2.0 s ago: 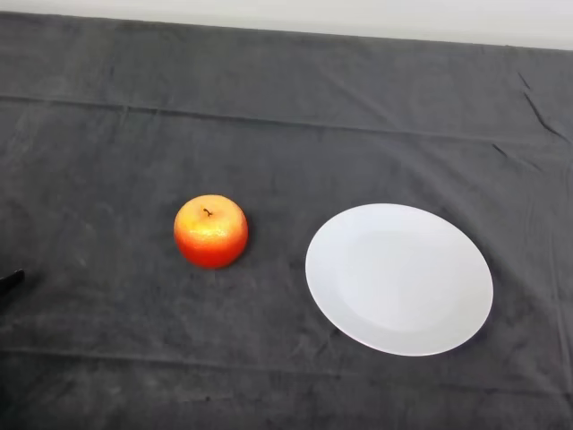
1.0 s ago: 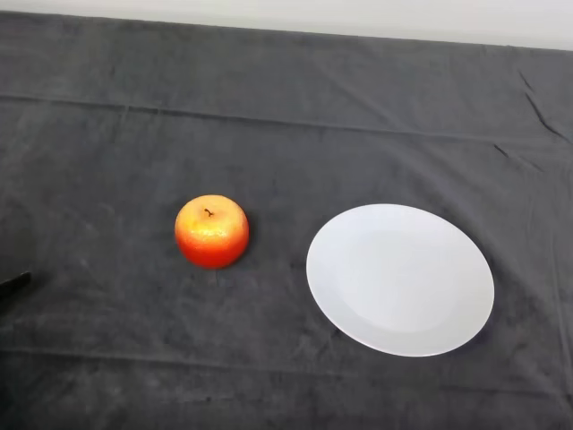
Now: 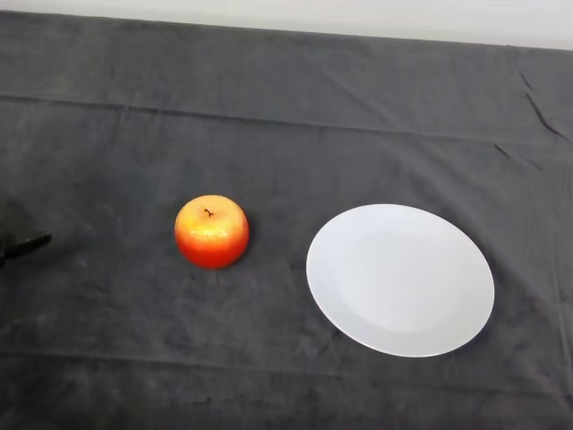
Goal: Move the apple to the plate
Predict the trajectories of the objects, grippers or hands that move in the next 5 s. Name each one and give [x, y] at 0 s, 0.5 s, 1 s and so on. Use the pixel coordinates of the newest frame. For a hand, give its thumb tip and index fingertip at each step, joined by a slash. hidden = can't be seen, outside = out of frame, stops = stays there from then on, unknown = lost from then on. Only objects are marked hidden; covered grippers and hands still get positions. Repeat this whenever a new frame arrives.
red and yellow apple: [211, 232] [211, 232] [211, 232] [211, 232] [211, 232] [211, 232] [211, 232] [220, 230] [228, 220] [263, 195] [313, 193]
black robot hand: [48, 237]/[0, 112] [83, 247]/[0, 103] [131, 256]/[6, 103] [166, 287]/[85, 118] [185, 300]/[133, 133] [211, 297]/[162, 139] [235, 297]/[196, 140] [249, 275]/[249, 190] [257, 267]/[259, 185] [284, 246]/[295, 158] [330, 247]/[353, 156]

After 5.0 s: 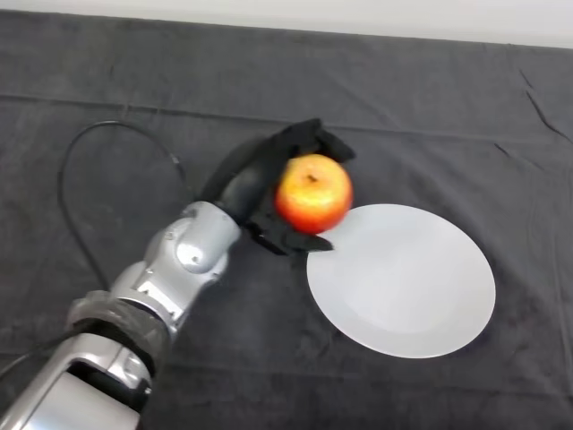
red and yellow apple: [313, 193] [370, 230] [389, 267] [397, 282] [401, 282] [401, 282] [401, 282] [401, 282] [404, 283] stops
black robot hand: [330, 247]/[353, 156] [380, 287]/[417, 197] [395, 324]/[440, 238] [402, 340]/[449, 256] [406, 340]/[453, 193] [373, 334]/[420, 174] [321, 270]/[332, 86] [227, 185]/[167, 0] [122, 116]/[9, 0] [15, 121]/[0, 0] outside

